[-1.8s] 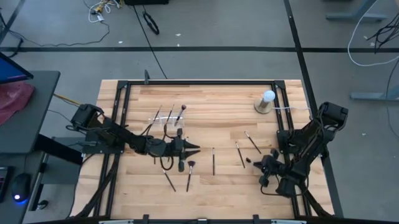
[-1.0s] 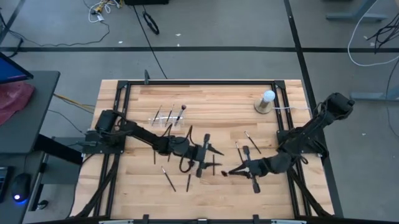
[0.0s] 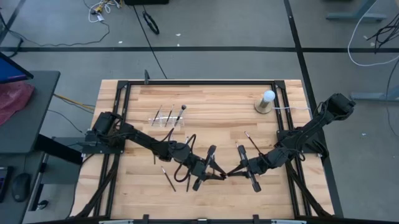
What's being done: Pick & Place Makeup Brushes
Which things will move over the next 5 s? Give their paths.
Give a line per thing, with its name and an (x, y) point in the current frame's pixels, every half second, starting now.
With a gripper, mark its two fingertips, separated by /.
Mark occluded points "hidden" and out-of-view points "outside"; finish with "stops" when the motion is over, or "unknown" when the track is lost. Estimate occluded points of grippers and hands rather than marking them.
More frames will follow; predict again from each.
round-headed makeup brush: (235, 172) (235, 172) (204, 151) (167, 121) (153, 113) (153, 114) (152, 118) stops
robot's left gripper: (226, 174)/(224, 179) (225, 177)/(225, 178) (210, 149)/(210, 150) (169, 114)/(169, 115) (158, 109)/(158, 109) (157, 109)/(158, 110) (157, 109)/(158, 110) (156, 106)/(160, 110) (176, 113)/(179, 117) (192, 150)/(193, 155) (201, 168)/(201, 172)
robot's right gripper: (228, 176)/(228, 175) (228, 176)/(228, 175) (233, 174)/(231, 169) (230, 174)/(229, 169) (229, 172)/(228, 168) (228, 171)/(227, 167) (228, 171)/(227, 167) (228, 171)/(227, 167) (229, 171)/(228, 167) (229, 163)/(229, 159) (229, 162)/(228, 157)

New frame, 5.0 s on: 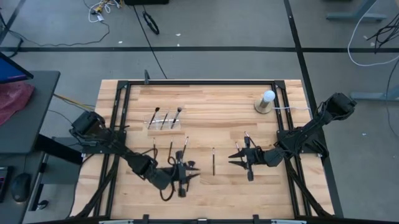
slim black makeup brush: (184, 151) (184, 151) (184, 151) (184, 151) (182, 150) (182, 149) (183, 149) (189, 148) (195, 147) (200, 148) (206, 148)
robot's left gripper: (201, 168)/(201, 172) (185, 154)/(189, 160) (183, 148)/(187, 151) (183, 144)/(188, 147) (182, 147)/(183, 148) (180, 150)/(183, 153) (180, 149)/(181, 150) (180, 150)/(180, 150) (195, 148)/(196, 148) (209, 148)/(209, 149) (209, 148)/(209, 149)
robot's right gripper: (229, 162)/(228, 157) (229, 161)/(229, 157) (229, 161)/(229, 157) (229, 161)/(229, 157) (229, 161)/(229, 157) (229, 161)/(229, 157) (229, 161)/(229, 157) (229, 161)/(229, 157) (226, 159)/(227, 155) (215, 151)/(216, 144) (214, 147)/(215, 144)

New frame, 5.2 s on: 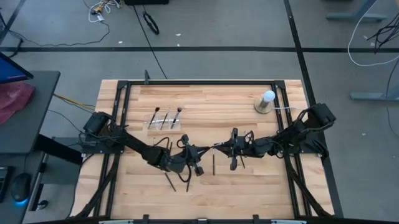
slim black makeup brush: (208, 148) (209, 148) (209, 148) (190, 132) (170, 116) (166, 113) (166, 116) (165, 119) stops
robot's left gripper: (209, 147)/(209, 148) (211, 144)/(213, 150) (213, 148)/(213, 148) (201, 141)/(201, 141) (172, 114)/(172, 115) (168, 110)/(169, 110) (169, 115)/(170, 116) (171, 114)/(174, 116) (185, 140)/(186, 142) (179, 153)/(181, 156) (170, 147)/(175, 151)

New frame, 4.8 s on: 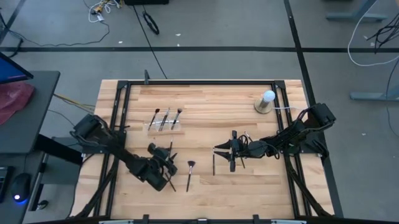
thin black makeup brush: (170, 149) (170, 148) (170, 148) (176, 152) (194, 156) (204, 156) (206, 157) (209, 154) (210, 152) (205, 149) (184, 140)
robot's left gripper: (172, 148)/(177, 154) (170, 145)/(174, 147) (171, 149)/(171, 149) (176, 154)/(177, 155) (200, 154)/(200, 155) (209, 156)/(209, 157) (209, 156)/(209, 157) (208, 150)/(209, 156) (212, 146)/(214, 152) (212, 149)/(212, 149) (189, 133)/(189, 134)
robot's right gripper: (214, 152)/(215, 147) (214, 152)/(215, 147) (214, 152)/(215, 147) (214, 152)/(215, 147) (214, 154)/(214, 149) (215, 160)/(213, 154) (211, 160)/(210, 157) (211, 154)/(211, 153) (210, 152)/(210, 151) (210, 152)/(211, 150) (217, 154)/(217, 148)

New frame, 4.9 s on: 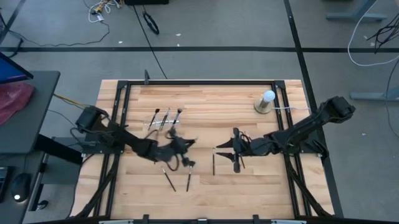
thin black makeup brush: (188, 143) (165, 126) (152, 117) stops
robot's left gripper: (195, 140)/(196, 141) (163, 113)/(163, 113) (157, 112)/(157, 112) (158, 115)/(159, 116) (157, 115)/(161, 118) (170, 114)/(173, 118) (181, 138)/(182, 140) (188, 143)/(189, 145) stops
robot's right gripper: (216, 153)/(217, 147) (218, 153)/(218, 148) (218, 153)/(218, 148) (218, 153)/(218, 148) (218, 153)/(218, 148) (218, 153)/(218, 148) (219, 152)/(220, 147) (235, 150)/(237, 144) (244, 140)/(248, 136) (247, 138)/(254, 131) (247, 138)/(251, 133)

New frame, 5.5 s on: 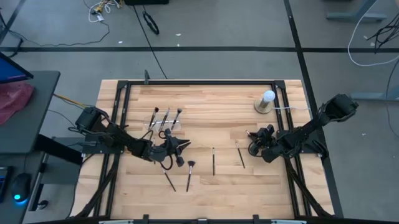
small-tipped black makeup brush: (255, 141) (252, 141) (247, 141) (238, 144) (231, 150) (229, 151) (224, 149) (201, 135) (174, 115) stops
robot's left gripper: (190, 141)/(191, 143) (190, 141)/(191, 143) (196, 146)/(197, 149) (215, 148)/(215, 151) (233, 148)/(231, 158) (232, 155)/(232, 156) (230, 151)/(230, 152) (202, 132)/(202, 133) (177, 112)/(177, 113) (176, 118)/(176, 119) (175, 118)/(176, 120)
robot's right gripper: (250, 136)/(251, 134) (247, 137)/(247, 137) (236, 137)/(236, 136) (231, 143)/(231, 143) (222, 151)/(222, 150) (221, 152)/(221, 151) (227, 149)/(227, 145) (229, 153)/(230, 148) (226, 148)/(227, 143) stops

